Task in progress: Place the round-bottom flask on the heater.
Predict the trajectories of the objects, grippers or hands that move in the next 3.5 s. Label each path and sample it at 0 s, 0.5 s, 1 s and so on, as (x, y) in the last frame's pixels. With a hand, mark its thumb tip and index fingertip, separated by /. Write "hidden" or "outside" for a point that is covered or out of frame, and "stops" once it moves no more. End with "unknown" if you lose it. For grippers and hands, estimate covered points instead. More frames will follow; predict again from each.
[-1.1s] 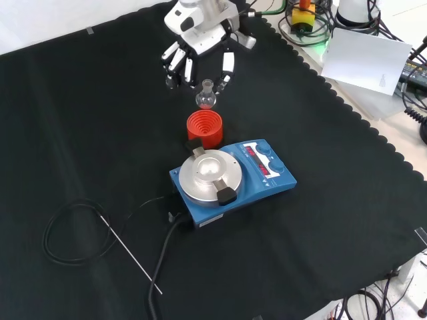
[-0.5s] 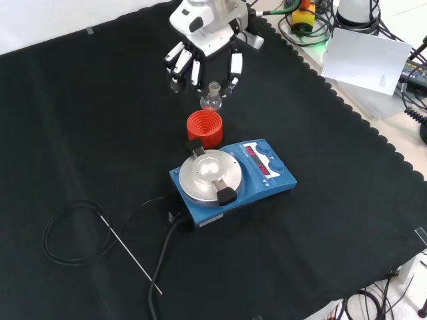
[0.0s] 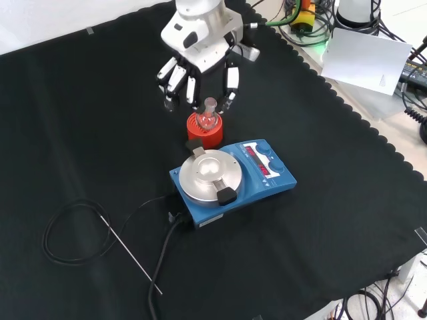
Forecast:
clear glass round-bottom flask: (208, 116) (210, 141) (214, 156) (213, 163) (210, 161) stops
white five-fingered robot hand: (220, 111)/(199, 109) (223, 137)/(203, 136) (227, 149)/(208, 153) (226, 154)/(207, 159) (223, 153)/(204, 159) (220, 152)/(202, 158) (219, 150)/(195, 157) (218, 148)/(188, 156)

